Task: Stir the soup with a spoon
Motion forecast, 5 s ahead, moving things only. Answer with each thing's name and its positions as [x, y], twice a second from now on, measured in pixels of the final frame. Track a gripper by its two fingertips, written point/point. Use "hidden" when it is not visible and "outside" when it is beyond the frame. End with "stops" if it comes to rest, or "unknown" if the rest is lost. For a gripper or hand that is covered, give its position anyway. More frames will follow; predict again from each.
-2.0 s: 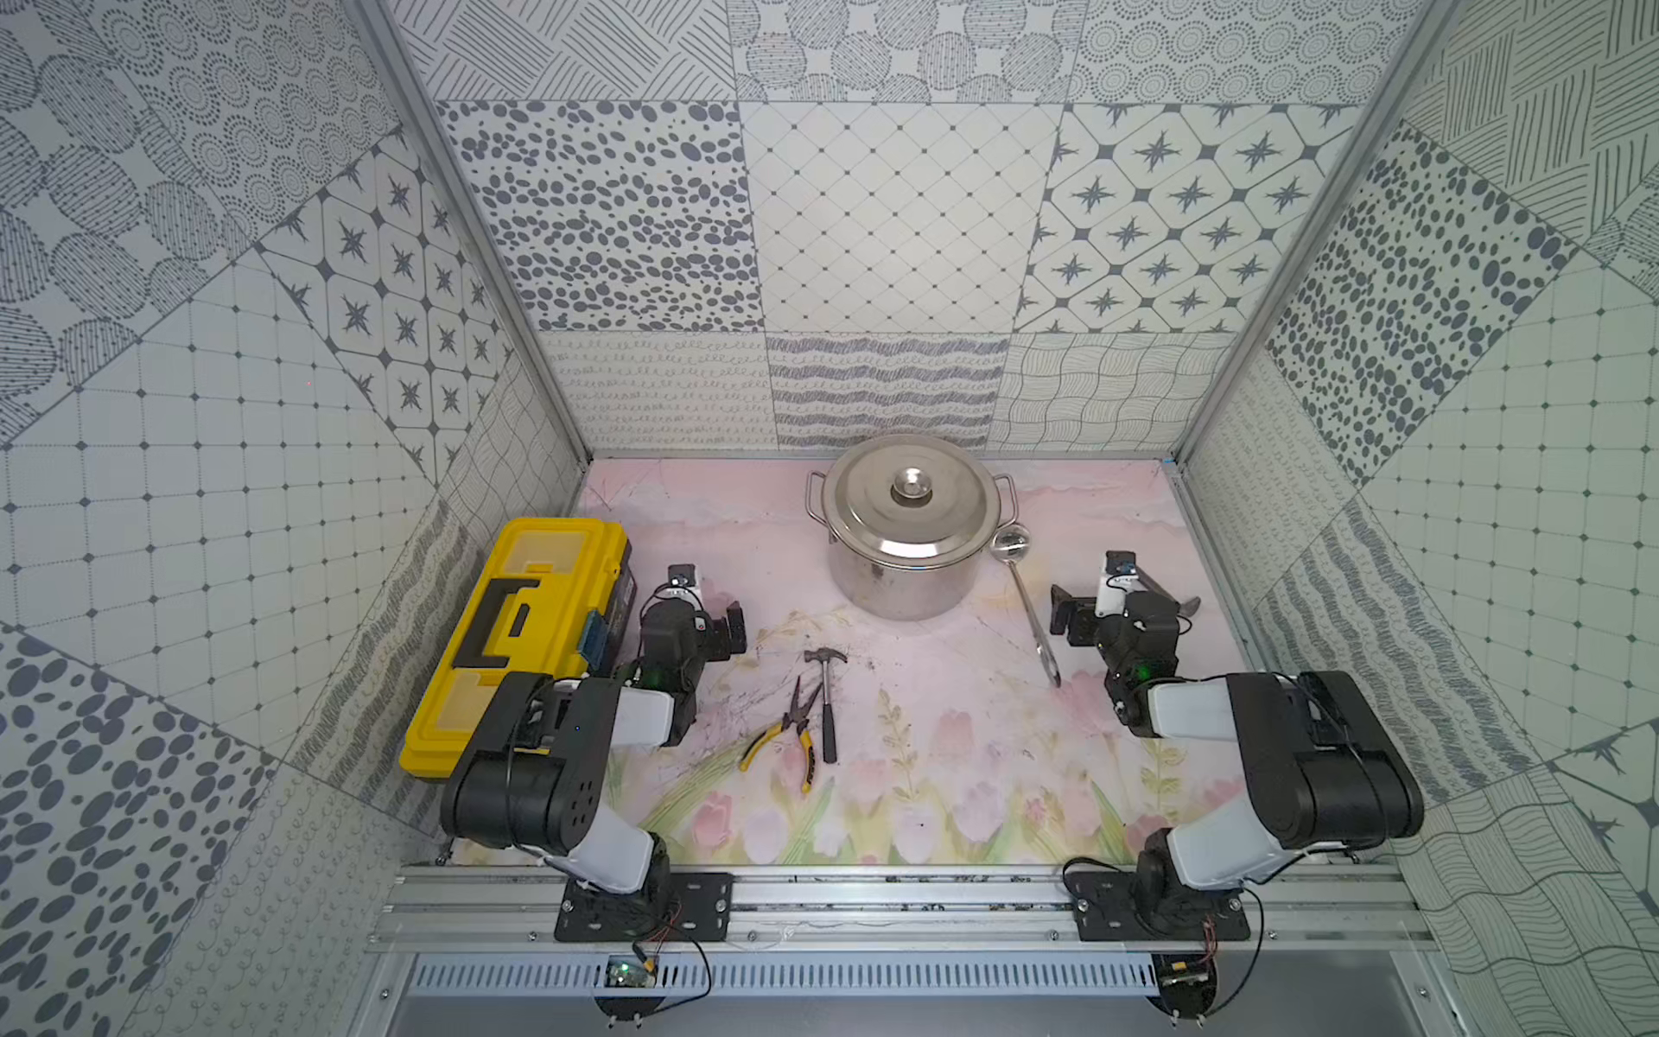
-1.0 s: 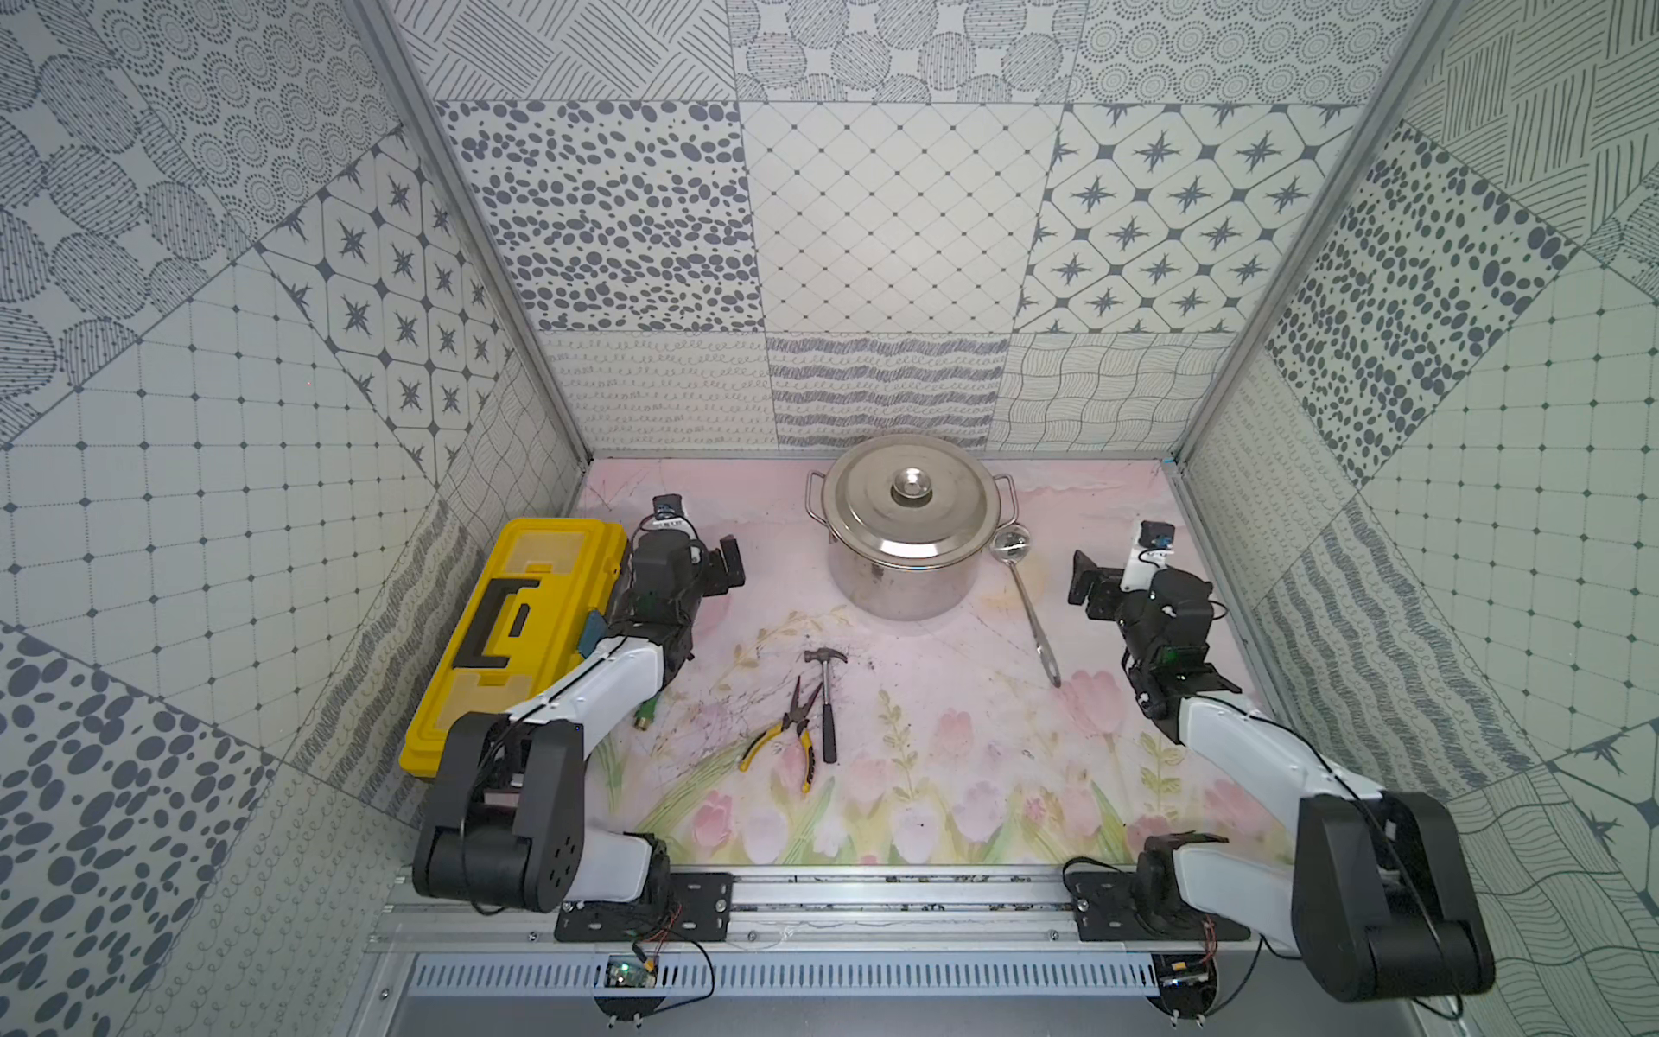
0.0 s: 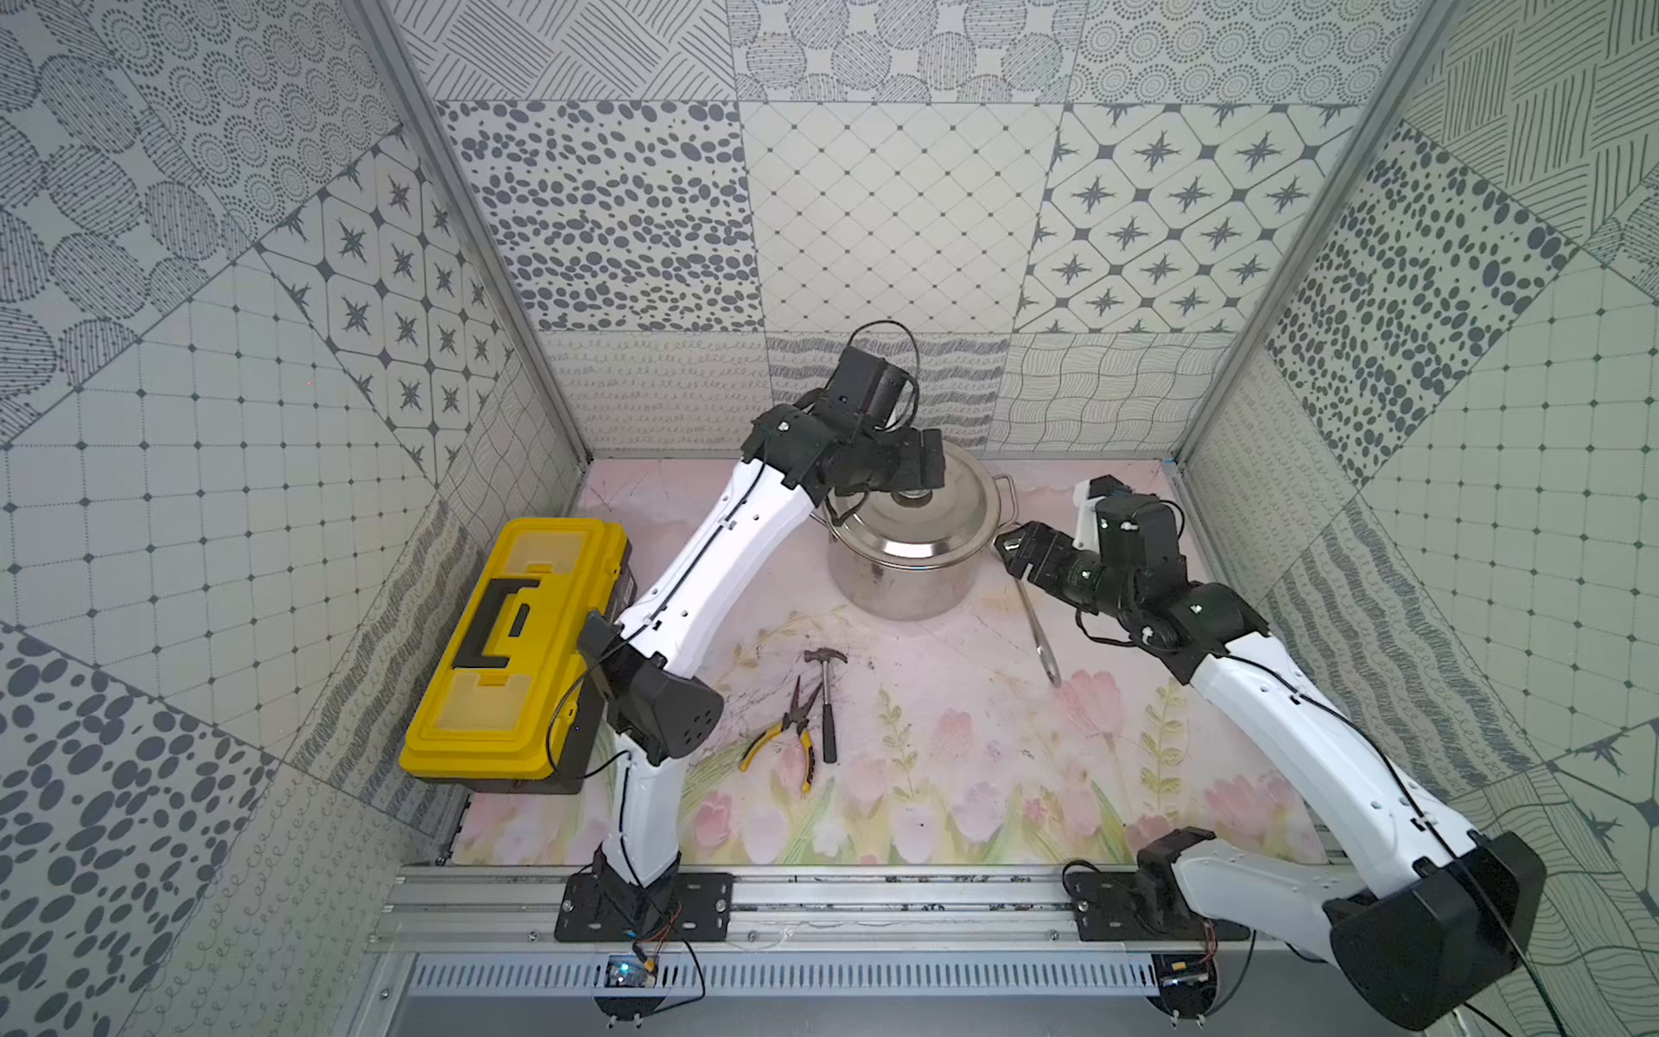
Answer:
steel pot lid: [910, 495] [910, 495] [910, 495] [910, 495] [910, 495] [910, 495] [910, 495] [910, 495] [910, 495] [914, 499] [925, 465]
left gripper: [938, 477]/[912, 467] [946, 526]/[912, 513] [938, 521]/[907, 511] [931, 516]/[900, 511] [930, 513]/[900, 510] [928, 510]/[899, 507] [924, 505]/[898, 502] [923, 505]/[899, 502] [923, 508]/[900, 505] [925, 508]/[902, 506] [934, 475]/[910, 472]
right gripper: [998, 550]/[1021, 526] [985, 591]/[1011, 568] [982, 596]/[1011, 573] [977, 602]/[1003, 576] [972, 604]/[1001, 578] stops

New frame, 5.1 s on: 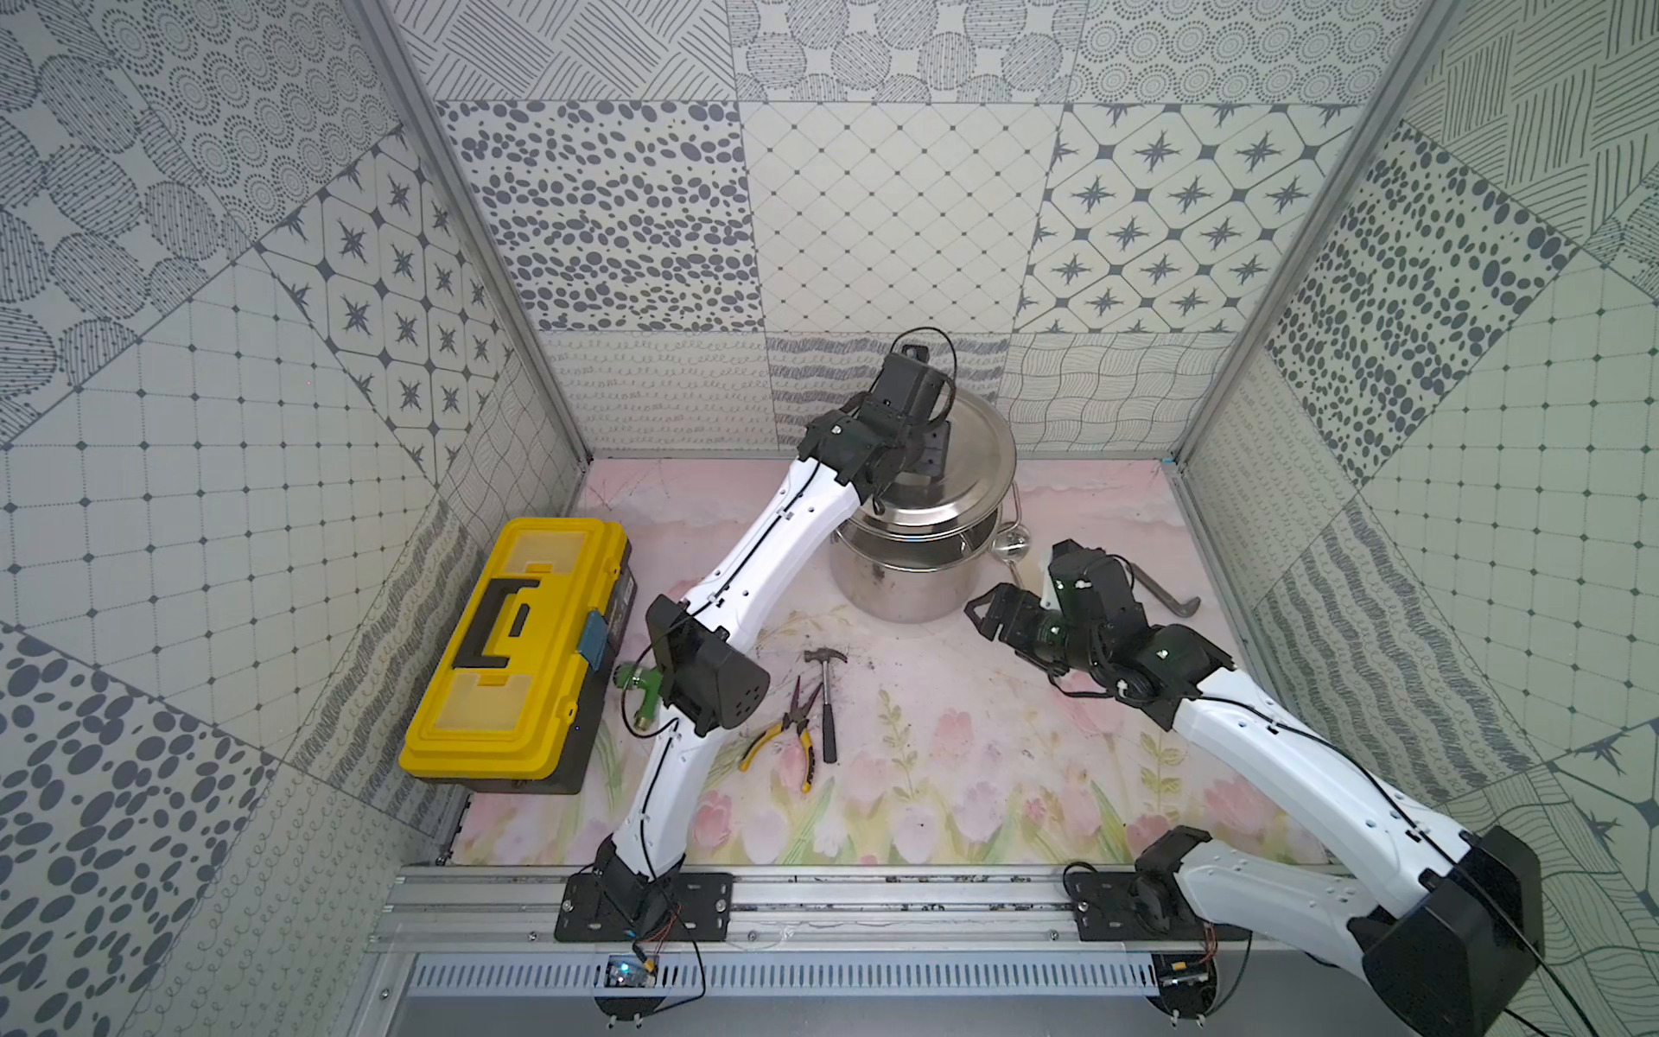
steel pot lid: [928, 456] [831, 440] [754, 456] [735, 477] [738, 489] [747, 513] [753, 533] [754, 545] stops
left gripper: [936, 467]/[912, 464] [839, 451]/[816, 448] [763, 469]/[739, 467] [745, 483]/[722, 483] [746, 493]/[725, 493] [756, 517]/[735, 517] [763, 538]/[742, 538] [766, 549]/[742, 549] [778, 530]/[748, 532] [778, 493]/[744, 498] [782, 489]/[754, 479]
right gripper: [967, 612]/[995, 588] [949, 602]/[977, 578] [935, 583]/[961, 557] [929, 567]/[955, 541] [924, 557]/[952, 531] [926, 547]/[954, 521] [932, 536]/[961, 510] [938, 532]/[965, 507] [970, 531]/[993, 504] [1012, 553]/[1030, 523] [1024, 579]/[1043, 560]

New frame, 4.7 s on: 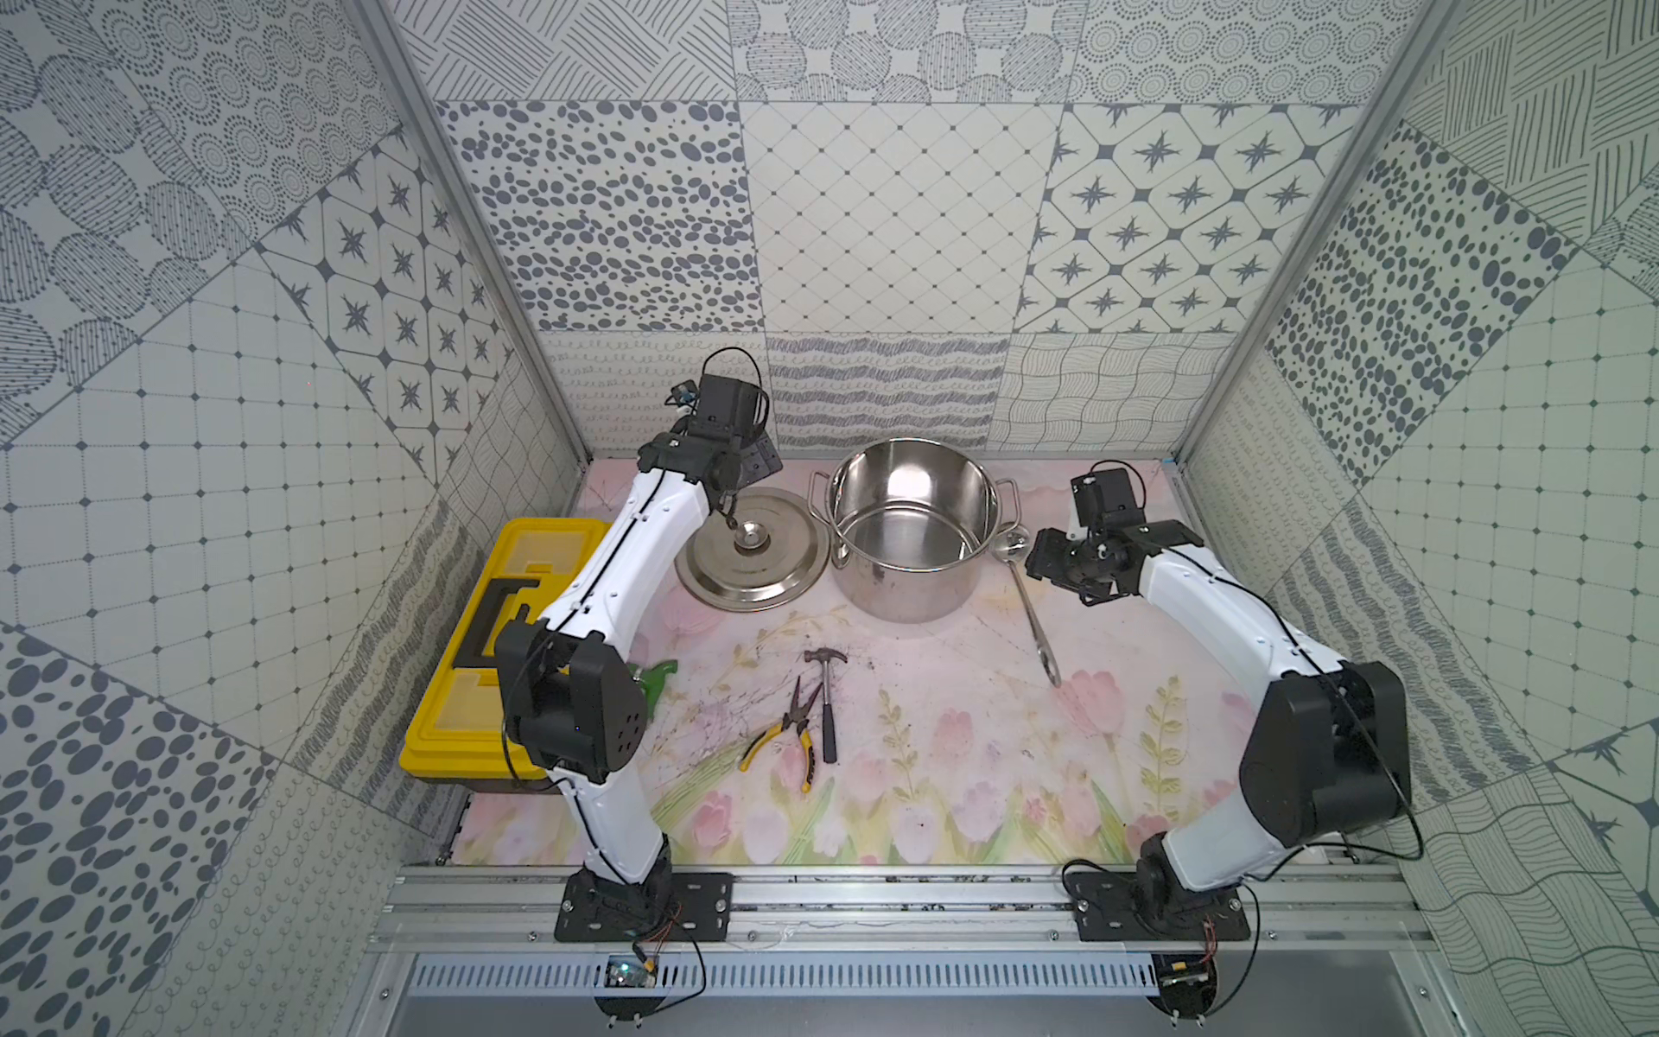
steel ladle: [1027, 599] [1027, 599] [1028, 599] [1029, 601] [1032, 607] [1050, 601] [1045, 620] stops
left gripper: [772, 477]/[739, 485] [789, 496]/[765, 475] [801, 507]/[783, 468] [811, 503]/[793, 464] [829, 500]/[811, 461] [866, 508]/[850, 467] [887, 518]/[871, 477] stops
right gripper: [1027, 568]/[1042, 537] [1022, 587]/[1044, 576] [1020, 598]/[1042, 598] [1023, 599]/[1040, 599] [1024, 607]/[1042, 607] [1045, 596]/[1060, 599] [1042, 617]/[1058, 622] stops

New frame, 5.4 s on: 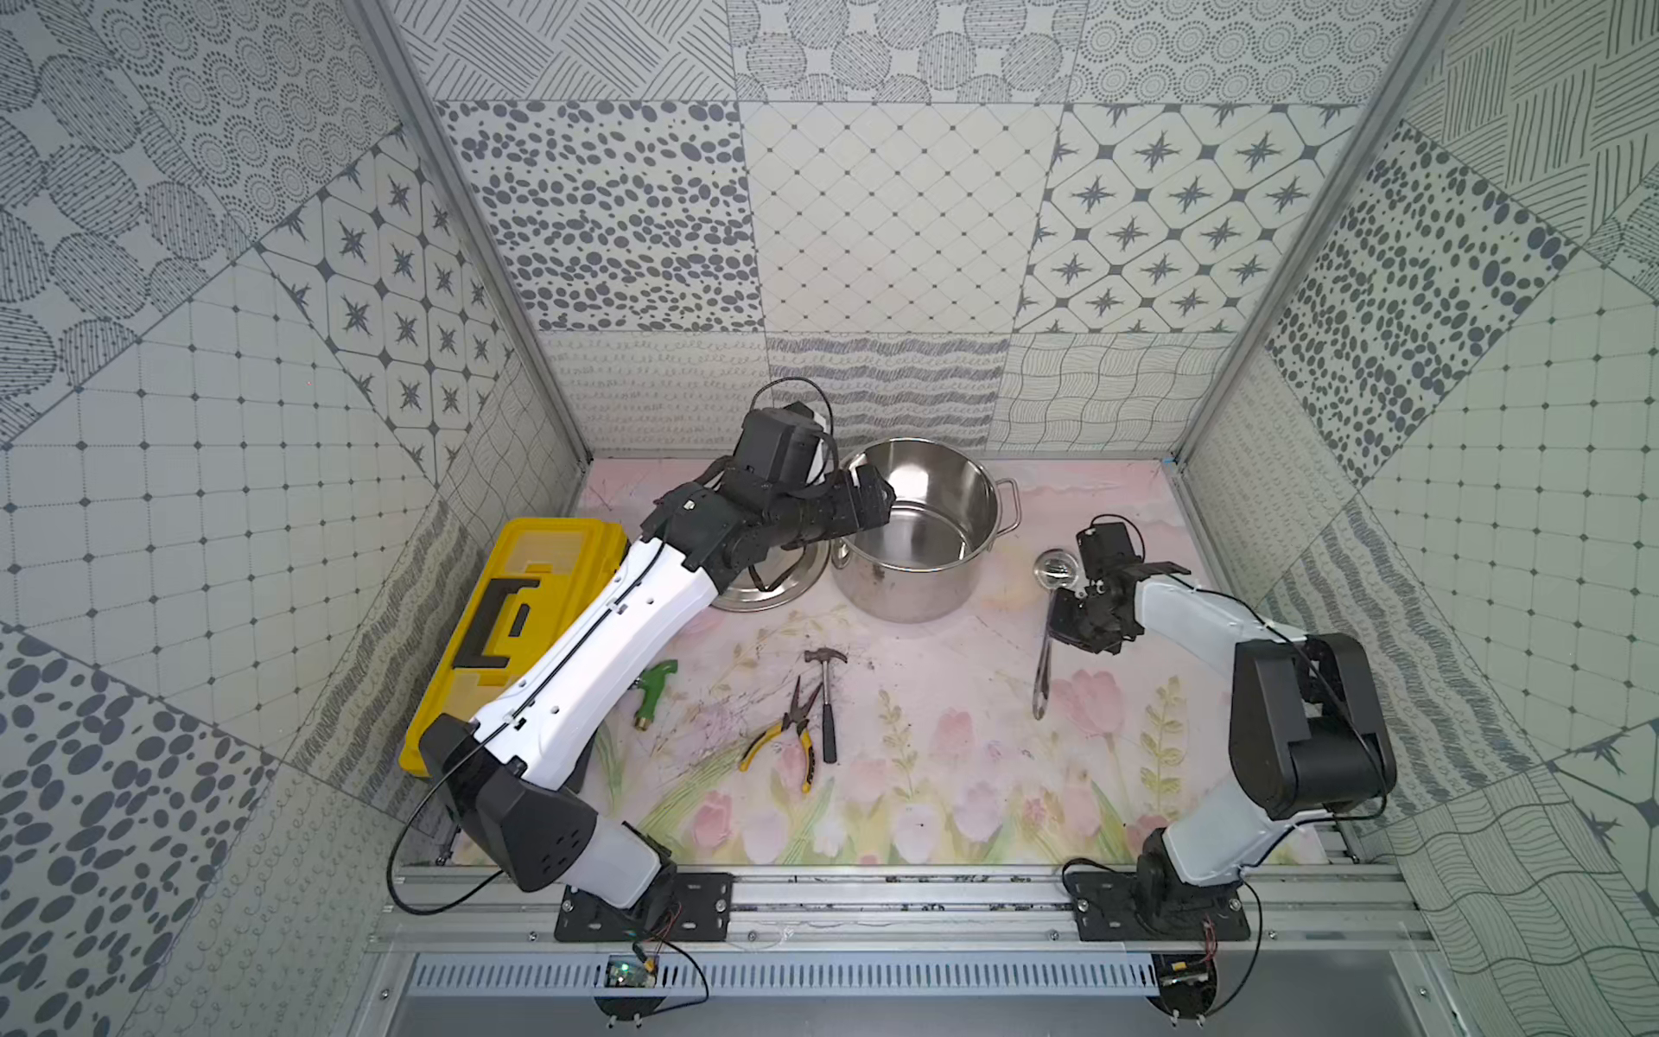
left gripper: [892, 513]/[876, 472] [888, 513]/[873, 472] [885, 513]/[870, 472] [884, 513]/[868, 472] [883, 513]/[867, 471] [892, 527]/[877, 483] [960, 594]/[944, 552] [1017, 658]/[1007, 617] [1034, 710]/[1050, 671] [1026, 686]/[1046, 651] [1012, 671]/[1036, 642]
right gripper: [1050, 630]/[1065, 635] [1044, 628]/[1061, 633] [1039, 626]/[1057, 631] [1035, 624]/[1053, 629] [1031, 622]/[1049, 627] [1030, 618]/[1047, 623] [1032, 609]/[1047, 615] [1036, 603]/[1048, 611] [1042, 609]/[1055, 620] [1068, 610]/[1088, 609] [1087, 621]/[1114, 595]

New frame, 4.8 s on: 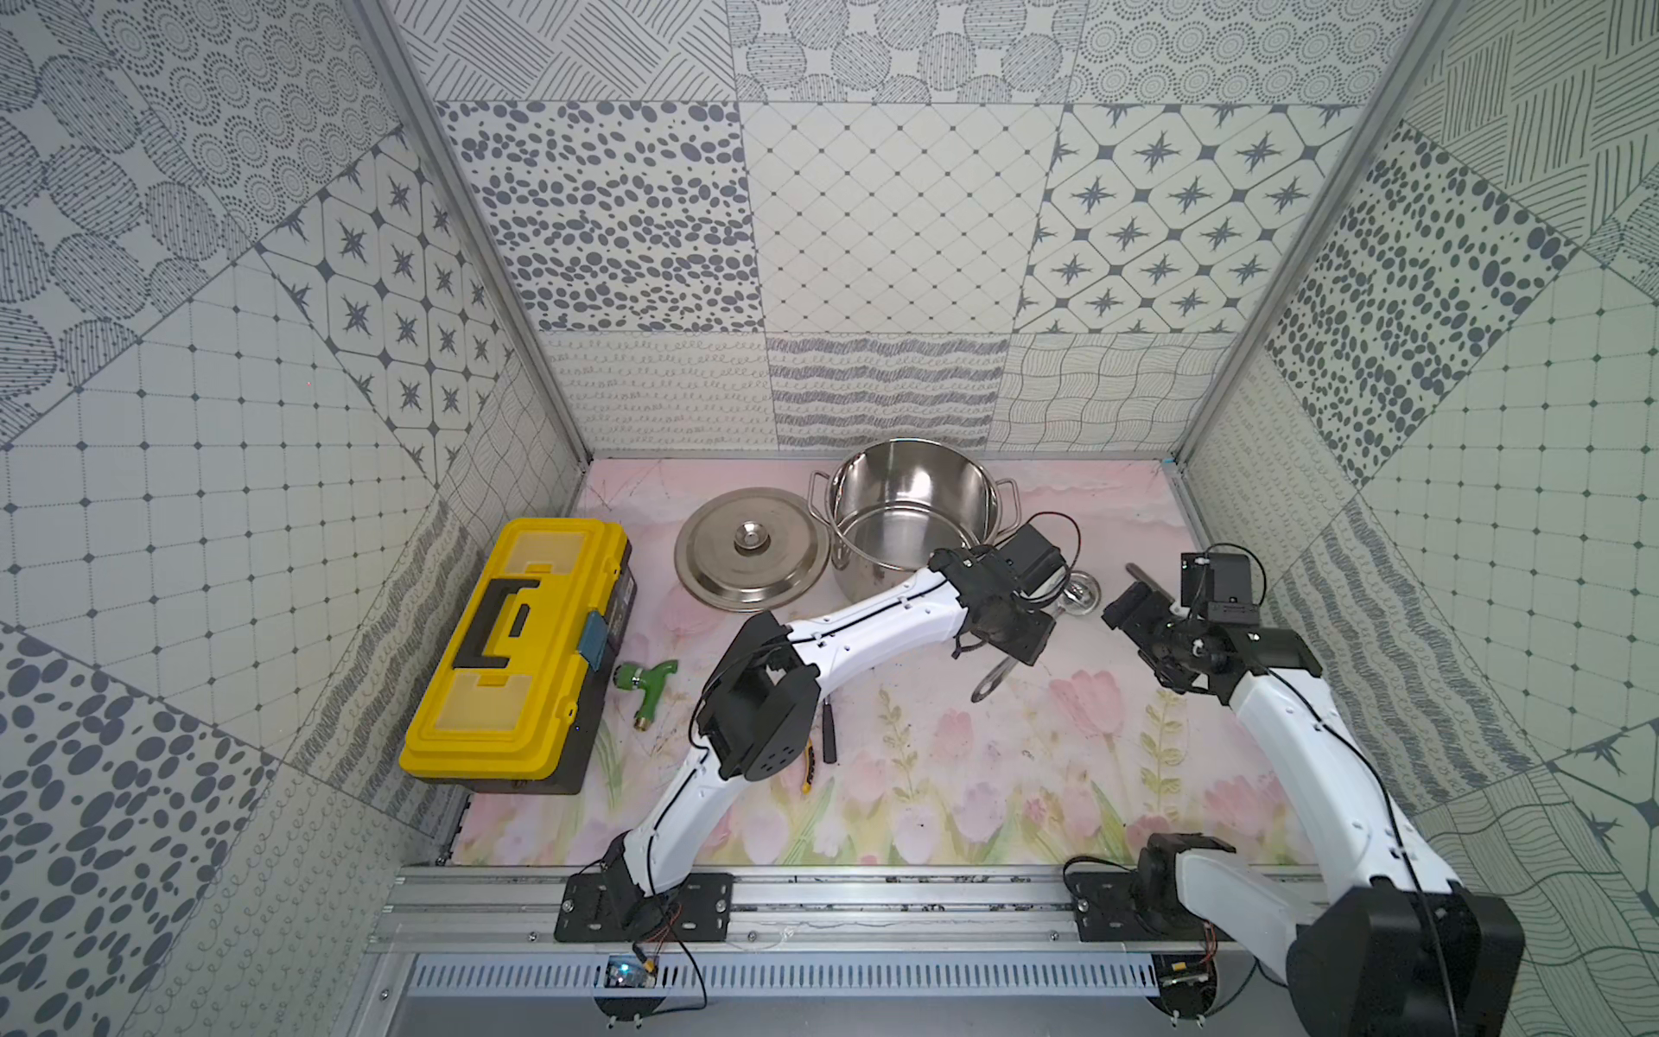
left gripper: [1021, 661]/[1045, 635] [998, 687]/[1024, 653] [930, 666]/[952, 625] [861, 645]/[880, 597] [834, 637]/[852, 585] [830, 633]/[848, 581] [848, 630]/[864, 581] [913, 673]/[930, 632] [953, 726]/[975, 689] stops
right gripper: [1104, 614]/[1130, 588] [1060, 630]/[1089, 604] [1040, 628]/[1070, 625] [1020, 625]/[1051, 646] [1012, 628]/[1043, 651] [1018, 632]/[1047, 653] [1021, 639]/[1045, 658] [1021, 647]/[1045, 663] [1017, 644]/[1041, 660] [1025, 629]/[1046, 645] [1025, 624]/[1047, 639]

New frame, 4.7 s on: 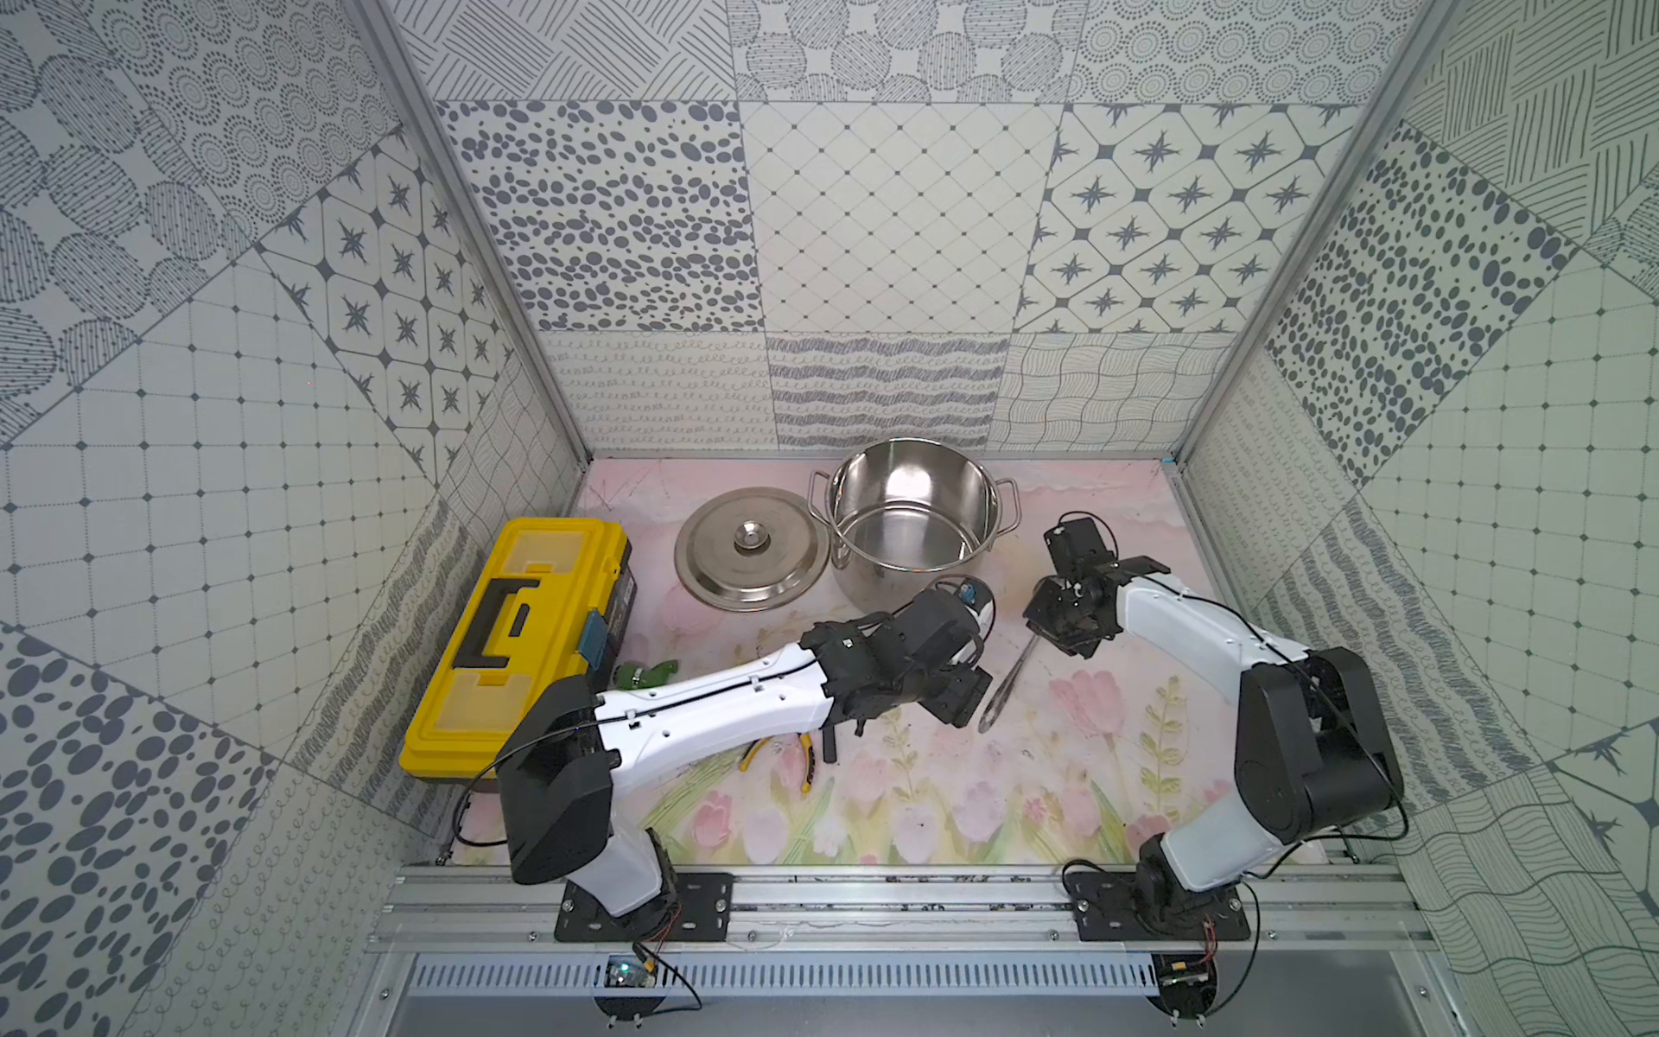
left gripper: [967, 721]/[990, 682] [955, 718]/[977, 676] [943, 715]/[964, 670] [936, 712]/[958, 665] [962, 718]/[987, 676] [980, 720]/[1006, 680] [963, 711]/[986, 667] [940, 704]/[959, 654] [944, 710]/[966, 663] [978, 724]/[1004, 685] [1002, 733]/[1027, 695]
right gripper: [1029, 622]/[1050, 638] [1023, 625]/[1045, 640] [1017, 628]/[1040, 642] [1013, 630]/[1037, 643] [1017, 636]/[1038, 648] [1019, 645]/[1040, 655] [1017, 650]/[1038, 661] [1013, 653]/[1036, 663] [1010, 649]/[1033, 659] [1007, 640]/[1030, 650] [1008, 635]/[1032, 646]

